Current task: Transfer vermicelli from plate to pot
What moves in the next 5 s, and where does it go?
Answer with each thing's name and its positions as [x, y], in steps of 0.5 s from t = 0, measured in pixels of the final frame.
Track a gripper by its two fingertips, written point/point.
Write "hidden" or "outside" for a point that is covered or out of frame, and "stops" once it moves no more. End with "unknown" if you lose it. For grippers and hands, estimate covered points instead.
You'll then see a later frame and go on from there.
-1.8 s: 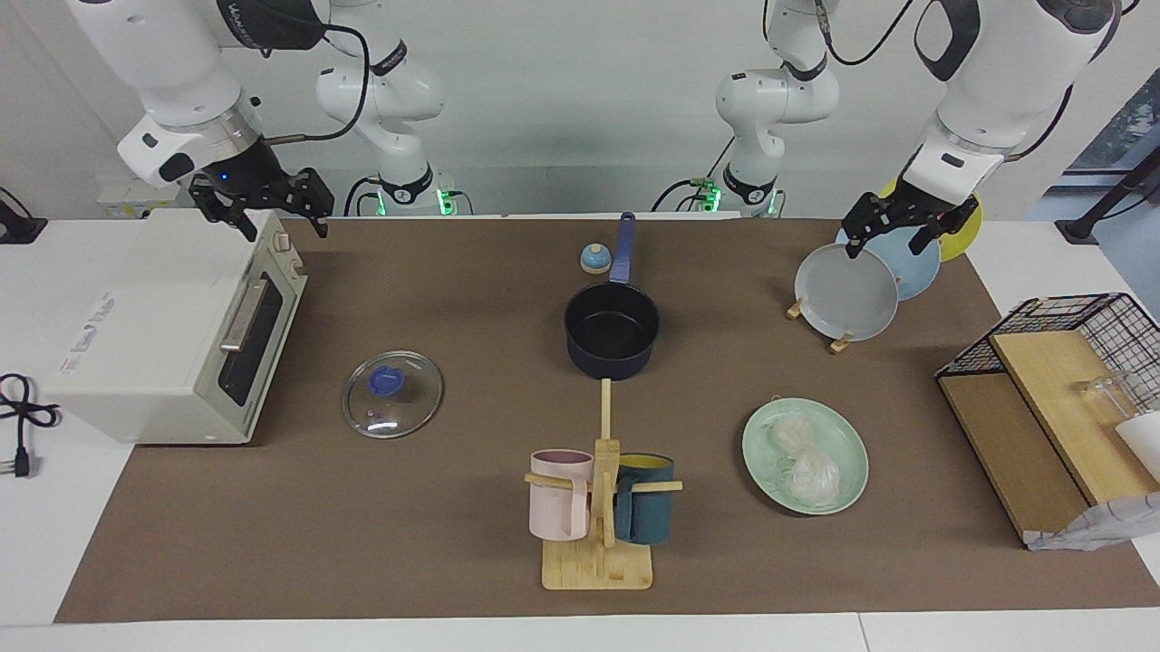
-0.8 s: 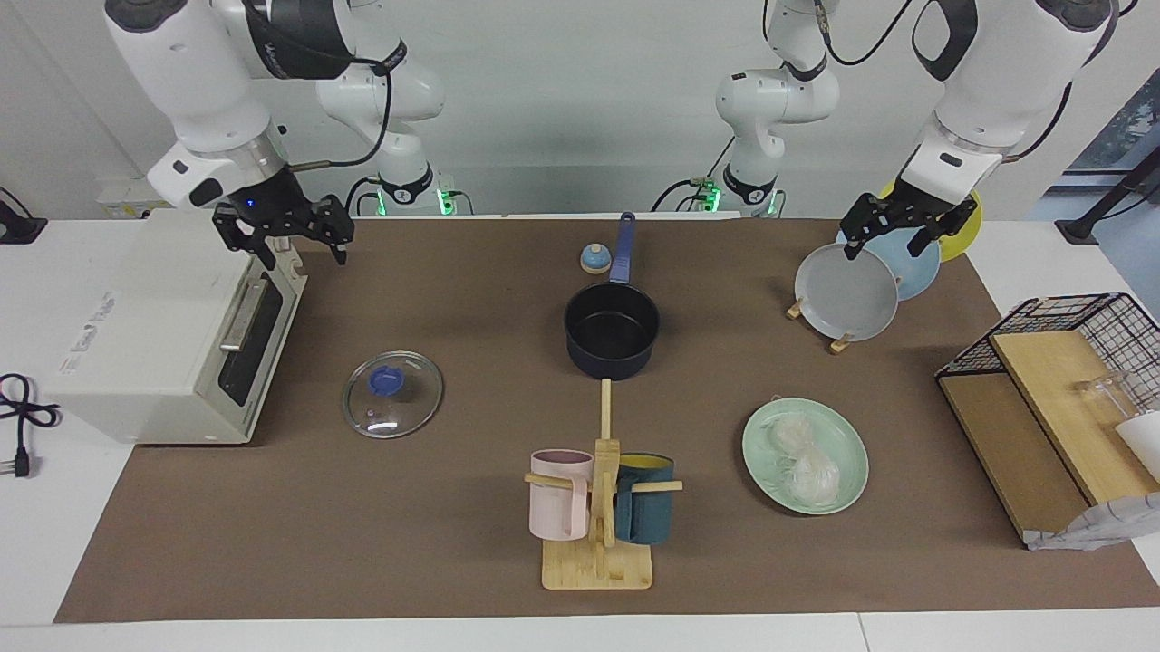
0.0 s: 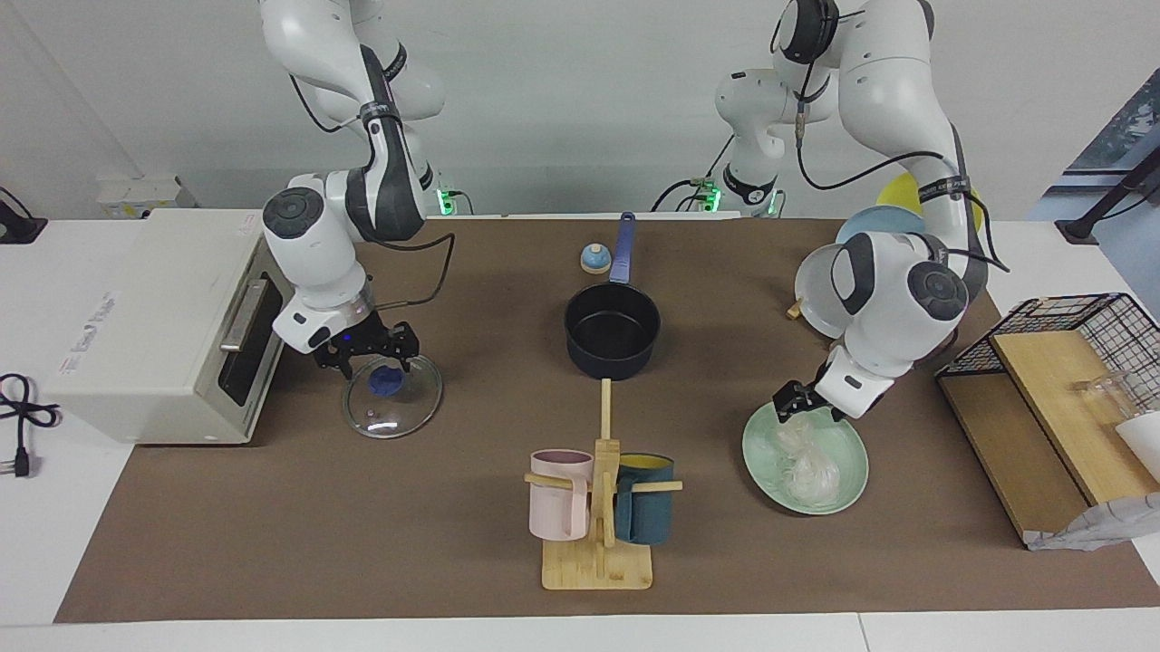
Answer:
glass lid with blue knob: [393, 393] [394, 393] [396, 390] [399, 388] [399, 348] [416, 334] [436, 330] [449, 326] [538, 324] [604, 324] [613, 321]
white vermicelli bundle: [805, 460] [805, 460] [810, 438] [815, 415] [676, 327] [622, 326] [621, 335] stops
robot's left gripper: [786, 419]/[837, 417] [782, 442]/[831, 440] [802, 446]/[815, 446] [807, 398]/[817, 398] [672, 284]/[683, 284] [607, 306]/[616, 305] [611, 325]/[621, 324] [641, 306]/[688, 305] [837, 279]/[895, 277] [852, 281]/[910, 277] [861, 254]/[920, 249]
robot's right gripper: [351, 375]/[405, 369] [364, 383]/[414, 375] [374, 385]/[409, 380] [375, 378]/[411, 372] [369, 337]/[409, 329] [396, 320]/[436, 313] [414, 315]/[453, 309] [428, 312]/[467, 308] [557, 289]/[594, 289] [587, 309]/[622, 309] [596, 308]/[630, 309]

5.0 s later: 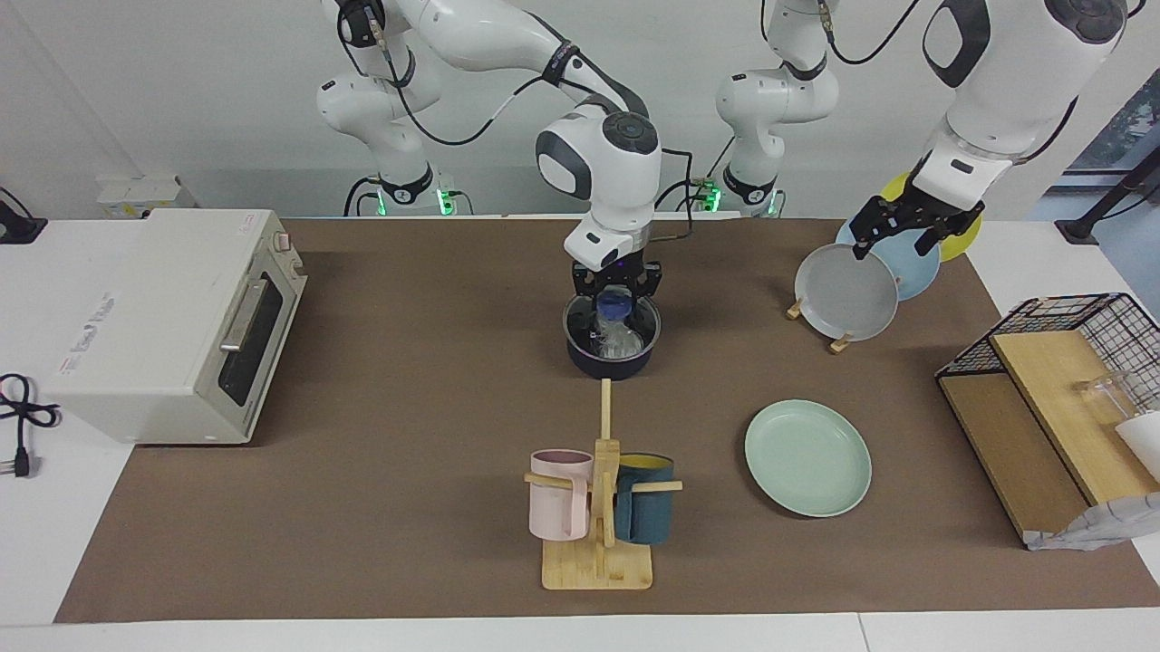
robot's right gripper: [596, 308]/[630, 309] [597, 308]/[631, 310] [599, 306]/[633, 309] [599, 305]/[633, 308] [599, 304]/[632, 308] [585, 307]/[634, 312] [465, 303]/[523, 307] [295, 244]/[362, 248] [245, 260]/[310, 260] stops

